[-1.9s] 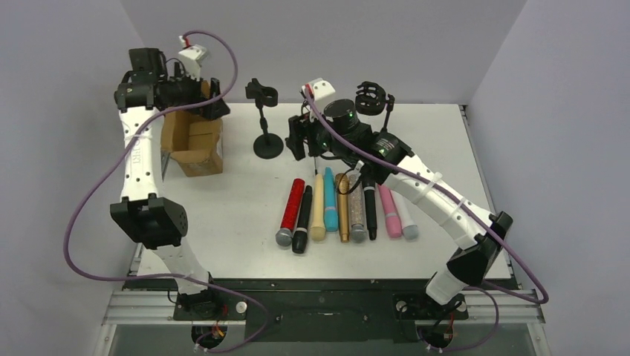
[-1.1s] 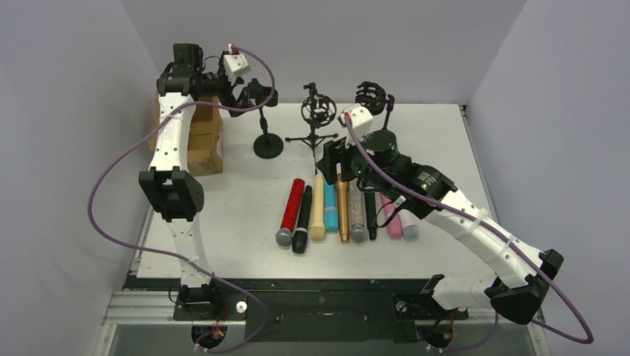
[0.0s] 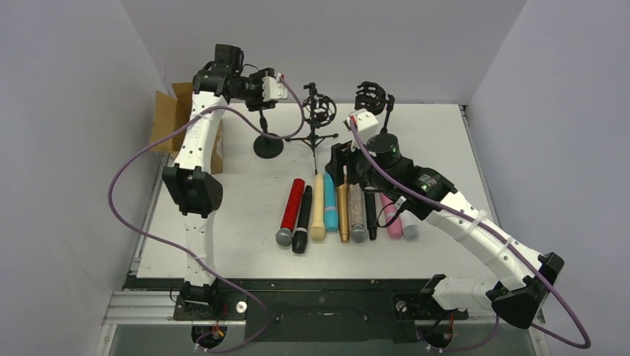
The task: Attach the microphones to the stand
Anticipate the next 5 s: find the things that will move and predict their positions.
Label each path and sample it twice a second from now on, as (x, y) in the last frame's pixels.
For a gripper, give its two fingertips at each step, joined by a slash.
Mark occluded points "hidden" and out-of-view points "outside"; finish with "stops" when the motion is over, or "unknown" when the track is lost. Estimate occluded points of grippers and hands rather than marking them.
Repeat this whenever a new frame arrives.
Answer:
black round-base microphone stand with clip: (265, 121) (257, 151) (249, 182) (253, 195) (263, 195) stops
robot's left gripper: (273, 90)/(274, 104) (270, 104)/(268, 119) (258, 136)/(255, 152) (261, 158)/(261, 175) (266, 157)/(268, 177) (264, 148)/(270, 181) (232, 121)/(251, 152) (212, 123)/(239, 148) (214, 124)/(240, 148) (216, 124)/(241, 148) (222, 124)/(245, 150)
robot's right gripper: (326, 167)/(342, 160) (328, 171)/(343, 164) (330, 177)/(344, 171) (339, 180)/(353, 176) (341, 183)/(355, 180) (329, 196)/(343, 192) (309, 213)/(321, 209) (307, 214)/(317, 212) (307, 214)/(317, 211) (306, 215)/(316, 213) (307, 208)/(315, 207)

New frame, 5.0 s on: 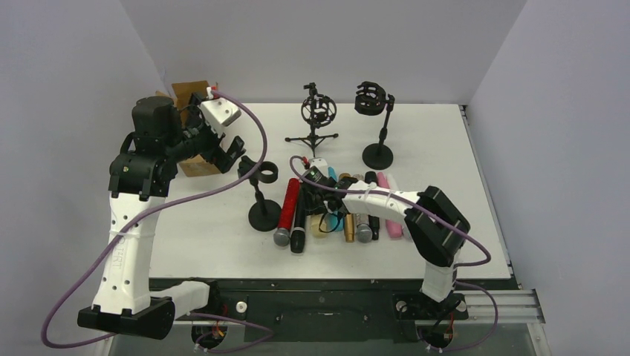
cream microphone: (318, 205) (318, 170) (315, 168) (282, 178) (280, 176) (275, 155) (271, 132) (278, 139) (282, 137) (294, 125) (289, 124)
robot's left gripper: (222, 124)/(245, 150) (233, 127)/(249, 160) (261, 149)/(263, 181) (282, 151)/(278, 167) (275, 153)/(274, 157) (264, 140)/(269, 149) (273, 139)/(279, 147) (281, 162)/(284, 170) (279, 160)/(286, 181) (238, 142)/(251, 172) (241, 151)/(244, 184)
robot's right gripper: (307, 210)/(315, 208) (310, 176)/(318, 175) (308, 178)/(313, 175) (273, 194)/(276, 191) (271, 190)/(274, 188) (300, 128)/(309, 124) (300, 160)/(308, 145) (281, 147)/(284, 124) (258, 145)/(259, 139) (288, 119)/(291, 113) (267, 126)/(272, 121)

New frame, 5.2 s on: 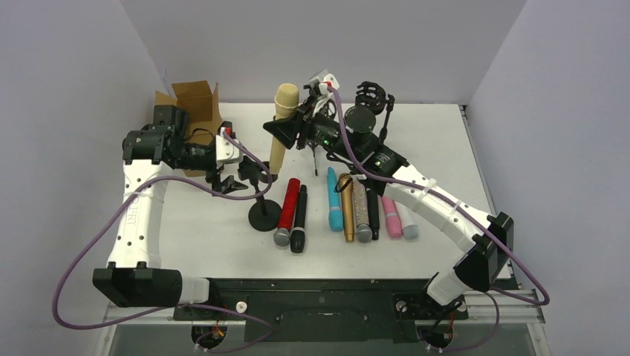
cream microphone: (282, 126) (279, 126) (276, 129) (273, 138) (275, 137) (275, 142) (273, 154) (273, 158) (271, 158) stops
robot's left gripper: (247, 154)/(249, 187) (249, 158)/(252, 186) (244, 156)/(249, 184) (245, 145)/(252, 174) (258, 153)/(260, 181) (258, 166)/(258, 179) (258, 168)/(259, 178) (257, 165)/(259, 177) (248, 150)/(257, 175) (239, 143)/(253, 169) (229, 141)/(246, 165)
robot's right gripper: (265, 124)/(270, 119) (261, 122)/(266, 118) (261, 126)/(267, 121) (258, 142)/(264, 136) (258, 139)/(263, 133) (258, 139)/(263, 134) (256, 155)/(261, 150) (258, 156)/(264, 151) (255, 164)/(265, 154) (277, 167)/(290, 153) (267, 185)/(274, 169)

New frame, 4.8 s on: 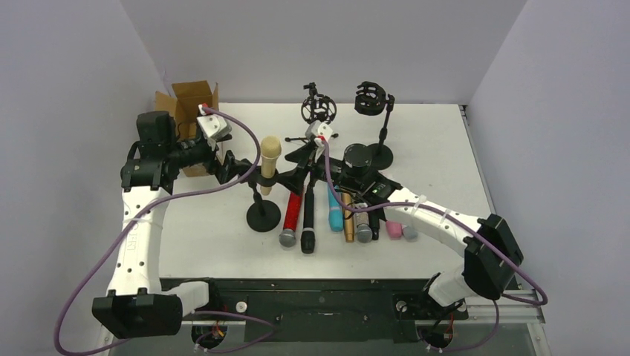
black round-base microphone stand with clip: (261, 196) (260, 196) (255, 196) (256, 171) (260, 136) (260, 125) stops
cream microphone: (269, 164) (269, 160) (258, 158) (254, 132) (253, 92) (253, 77) (255, 76) (254, 80) (262, 94) (263, 97) (257, 88)
robot's left gripper: (233, 139)/(249, 165) (223, 139)/(243, 162) (211, 139)/(235, 156) (202, 131)/(230, 144) (201, 129)/(228, 141) stops
robot's right gripper: (273, 176)/(282, 160) (263, 189)/(269, 173) (254, 180)/(258, 171) (245, 150)/(252, 142) (248, 108)/(257, 103) (249, 100)/(258, 96) (249, 93)/(259, 89) (248, 95)/(257, 92) (258, 110)/(267, 106) (255, 119)/(265, 113) (254, 127)/(268, 118)

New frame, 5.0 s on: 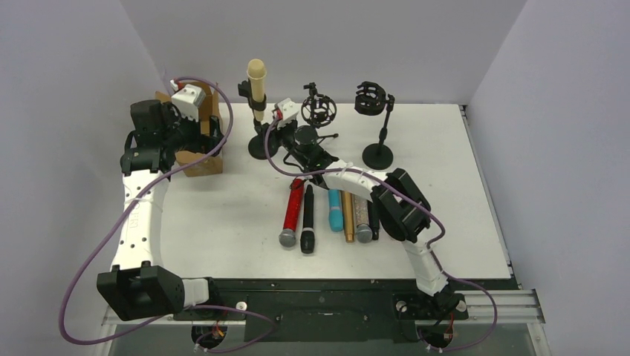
pink microphone: hidden (389, 207) (389, 207) (389, 207) (389, 207) (381, 207) (374, 201) (360, 174) (307, 170) (272, 177) (269, 174)
gold microphone: (348, 207) (348, 207) (348, 207) (348, 207) (347, 207) (344, 207) (335, 207) stops
glittery silver microphone: (361, 208) (361, 208) (361, 208) (361, 208) (361, 208) (357, 208) (348, 208) stops
robot's left gripper: (198, 131)/(226, 139) (197, 131)/(225, 139) (193, 139)/(222, 146) (191, 141)/(220, 149) (193, 140)/(222, 150) (195, 140)/(223, 149) (204, 136)/(230, 149) (231, 132)/(251, 165) (257, 150)/(265, 178) (270, 160)/(272, 177) (270, 164)/(270, 169)
robot's right gripper: (254, 126)/(268, 118) (268, 156)/(287, 145) (350, 178)/(371, 180) (386, 200)/(394, 202) (381, 208)/(391, 210) (377, 213)/(386, 215) (369, 215)/(376, 215) (352, 182)/(360, 182) (305, 182)/(309, 179) (272, 192)/(276, 189) (270, 191)/(273, 187)

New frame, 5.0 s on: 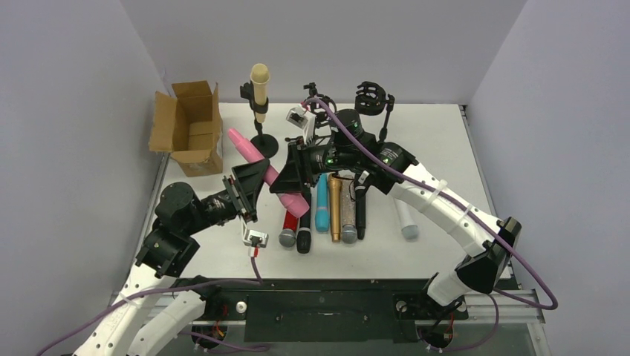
pink microphone: (269, 174) (267, 152) (277, 139) (283, 140) (308, 115) (323, 92) (324, 81) (323, 80) (321, 87) (320, 99) (319, 111)
robot's left gripper: (270, 164)/(270, 169) (260, 153)/(265, 162) (272, 145)/(279, 153) (283, 153)/(288, 161) (272, 141)/(292, 168) (243, 143)/(266, 157) (238, 150)/(262, 166) stops
robot's right gripper: (271, 190)/(274, 187) (295, 139)/(307, 131) (309, 143)/(318, 123) (270, 146)/(275, 130) (282, 121)/(287, 114) (316, 65)/(327, 59) (309, 66)/(320, 60) (307, 68)/(317, 63) (305, 76)/(315, 70) (305, 88)/(315, 83) (303, 98)/(324, 88)

